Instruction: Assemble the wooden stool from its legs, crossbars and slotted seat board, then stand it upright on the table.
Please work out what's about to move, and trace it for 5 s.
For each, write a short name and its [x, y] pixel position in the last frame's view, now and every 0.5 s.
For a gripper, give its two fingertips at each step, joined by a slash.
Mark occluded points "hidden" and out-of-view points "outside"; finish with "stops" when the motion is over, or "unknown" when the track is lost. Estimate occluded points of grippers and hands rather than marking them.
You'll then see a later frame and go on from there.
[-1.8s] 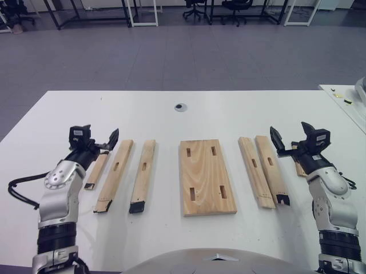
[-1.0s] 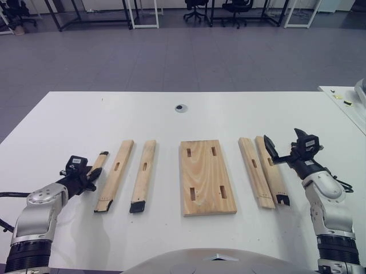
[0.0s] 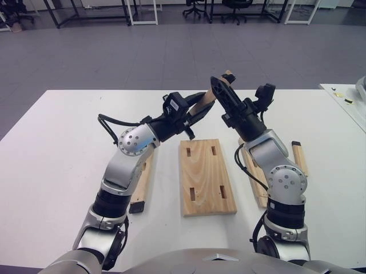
short wooden crossbar: [209, 96] [209, 97] [273, 150] [270, 150] [266, 150] [263, 150] [254, 154] [257, 155] [255, 142] [252, 130] [242, 119]
plain wooden leg: [256, 172] [256, 172] [256, 172] [255, 172] [254, 172] [252, 172] [251, 173] [252, 173] [247, 160] [241, 146] [227, 134]
left gripper: [206, 92]/[215, 102] [205, 92]/[214, 102] [172, 102]/[188, 114] [171, 103]/[186, 114] [170, 103]/[185, 114] [169, 103]/[184, 114] [168, 104]/[184, 115] [170, 105]/[185, 116] [176, 105]/[190, 113] [182, 105]/[195, 109] [189, 103]/[200, 103]
right gripper: [212, 77]/[222, 78] [213, 81]/[221, 82] [276, 138]/[284, 139] [272, 139]/[280, 139] [268, 139]/[276, 139] [264, 139]/[272, 140] [252, 143]/[260, 142] [252, 151]/[263, 150] [246, 148]/[258, 145] [240, 146]/[253, 140] [226, 143]/[240, 134]

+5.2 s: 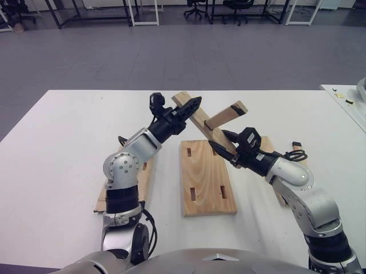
short wooden crossbar: [226, 115] [218, 121] [173, 140] [177, 156] [167, 144] [174, 152] [178, 153] [182, 154] [186, 155] stops
plain wooden leg: [207, 129] [200, 127] [149, 147] [156, 167] [142, 151] [144, 150] [148, 148] [152, 147] [156, 146] stops
slotted wooden seat board: [206, 177] [206, 177] [206, 177] [205, 178] [191, 167] [186, 163] stops
left gripper: [193, 99]/[201, 97] [180, 96]/[187, 94] [128, 119]/[135, 117] [134, 137]/[141, 135] [121, 122]/[128, 120] [127, 123]/[135, 120] [128, 111]/[143, 110] [129, 99]/[151, 99] [128, 100]/[155, 101] [117, 151]/[144, 151] [130, 187]/[147, 187]
right gripper: [209, 141]/[222, 130] [205, 143]/[216, 131] [238, 172]/[252, 161] [227, 223]/[234, 203] [209, 204]/[218, 188] [212, 189]/[222, 175] [212, 185]/[223, 172] [213, 182]/[223, 169] [214, 179]/[225, 166] [220, 180]/[232, 168] [219, 179]/[231, 168]

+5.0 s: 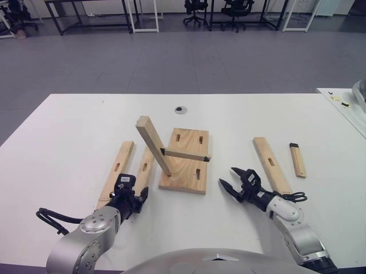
short wooden crossbar: [186, 155] [186, 155] [186, 155] [186, 155] [186, 155] [189, 154] [206, 150] [217, 145] [217, 145] [215, 145] [211, 146]
plain wooden leg: [156, 146] [153, 146] [154, 146] [154, 146] [154, 146] [159, 147] [180, 152] [193, 150] [193, 150] [191, 150] [187, 150]
slotted wooden seat board: [186, 160] [186, 160] [186, 160] [186, 160] [186, 160] [188, 160] [193, 158] [199, 156] stops
wooden leg with black tip: [144, 175] [118, 91] [164, 67] [210, 43] [256, 106] [248, 150] [252, 144] [255, 134] [249, 129] [247, 128] [242, 128]
left gripper: [130, 187]/[147, 187] [103, 110]/[122, 110] [130, 84]/[147, 92] [157, 59]/[171, 74] [127, 92]/[147, 106] [144, 161]/[158, 176] [168, 168]/[181, 183] [154, 153]/[167, 167] [176, 122]/[188, 138] [178, 130]/[190, 145] [185, 133]/[194, 149]
right gripper: [219, 179]/[231, 168] [260, 118]/[279, 114] [263, 69]/[278, 66] [266, 20]/[278, 19] [277, 81]/[286, 83] [270, 130]/[278, 132] [269, 121]/[277, 124] [269, 109]/[277, 112] [260, 103]/[268, 105] [255, 100]/[262, 103] [247, 101]/[255, 103]

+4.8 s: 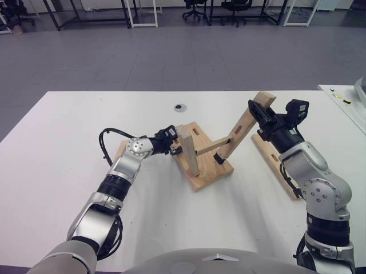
short wooden crossbar: [213, 146] [208, 147] [205, 147] [206, 144] [205, 145] [205, 145] [205, 145] [206, 147] stops
plain wooden leg: [189, 150] [184, 151] [180, 151] [181, 152] [180, 154] [180, 154] [180, 154] [181, 154] [183, 154] [183, 153] [182, 149]
slotted wooden seat board: [198, 156] [194, 156] [191, 157] [190, 158] [190, 158] [190, 159] [190, 159] [191, 159] [192, 158] [194, 157] [198, 156]
wooden leg with black tip: [244, 128] [239, 129] [235, 129] [232, 129] [227, 130] [227, 131] [226, 131] [228, 133] [231, 135] [232, 135] [235, 137]
left gripper: [177, 131]/[189, 145] [197, 137]/[201, 154] [209, 135]/[211, 154] [215, 127]/[217, 146] [214, 125]/[217, 143] [198, 96]/[205, 114] [213, 112]/[217, 130] [180, 108]/[190, 123] [145, 108]/[160, 119] [157, 143]/[169, 155] [162, 138]/[173, 149]
right gripper: [249, 100]/[257, 102] [244, 102]/[252, 104] [240, 103]/[248, 105] [234, 103]/[242, 104] [226, 107]/[235, 108] [226, 108]/[234, 109] [225, 108]/[233, 109] [226, 111]/[235, 112] [229, 114]/[238, 115] [230, 113]/[240, 113] [229, 108]/[244, 106]

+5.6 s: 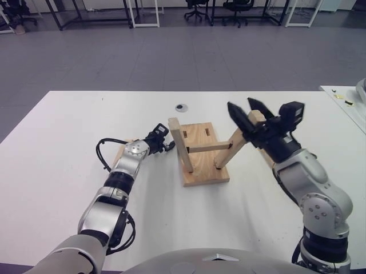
short wooden crossbar: [209, 147] [210, 146] [210, 146] [202, 140] [188, 131] [174, 121] [178, 121] [200, 110] stops
plain wooden leg: [181, 145] [182, 144] [182, 144] [176, 140] [166, 136] [156, 131] [162, 130] [178, 106] stops
wooden leg with black tip: [239, 140] [240, 140] [240, 140] [228, 132] [208, 118] [187, 105] [189, 105] [221, 106] stops
short wooden crossbar: hidden hidden [299, 159] [299, 159] [299, 159] [299, 159] [299, 159] [299, 159] [299, 159] [306, 140] [232, 74]
wooden leg with black-edged tip: [114, 176] [114, 176] [114, 176] [114, 176] [115, 175] [116, 175] [138, 185] stops
left gripper: [166, 131]/[178, 141] [154, 86]/[174, 95] [142, 40]/[169, 48] [139, 44]/[166, 52] [144, 80]/[165, 90] [149, 116]/[163, 128] [165, 156]/[171, 175] [170, 133]/[179, 147] [154, 148]/[164, 164] [136, 111]/[154, 123] [180, 34]/[199, 34]
right gripper: [228, 102]/[248, 98] [245, 85]/[267, 80] [262, 67]/[287, 63] [259, 87]/[280, 78] [244, 131]/[257, 115] [228, 176]/[233, 152] [225, 141]/[237, 126] [221, 170]/[230, 151] [288, 161]/[313, 160] [300, 143]/[315, 143] [230, 84]/[242, 74]

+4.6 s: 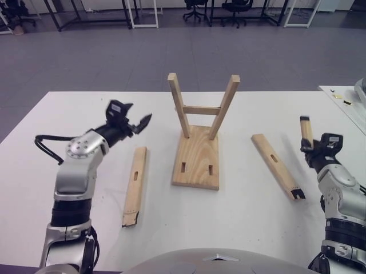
short wooden crossbar: [307, 136] [213, 59] [212, 58] [125, 144] [122, 163] [119, 167] [116, 167] [115, 166] [114, 166] [117, 164] [120, 163]
wooden leg with black-edged tip: [136, 186] [136, 186] [136, 186] [136, 186] [136, 186] [134, 189] [125, 188] [124, 188] [123, 188] [124, 186] [126, 184]
left gripper: [133, 104]/[152, 114] [192, 16]/[211, 14] [189, 16]/[204, 21] [109, 128]/[118, 128] [107, 148]/[116, 148] [106, 151]/[114, 151] [114, 151]/[120, 150] [108, 156]/[123, 155] [102, 160]/[126, 159] [109, 178]/[130, 177] [116, 190]/[132, 191]
right gripper: [303, 139]/[315, 140] [212, 71]/[224, 58] [210, 71]/[222, 58] [234, 110]/[253, 95] [238, 123]/[257, 110] [238, 123]/[257, 111] [238, 124]/[257, 112] [239, 129]/[257, 116] [240, 133]/[258, 121] [238, 133]/[256, 121] [237, 132]/[254, 121]

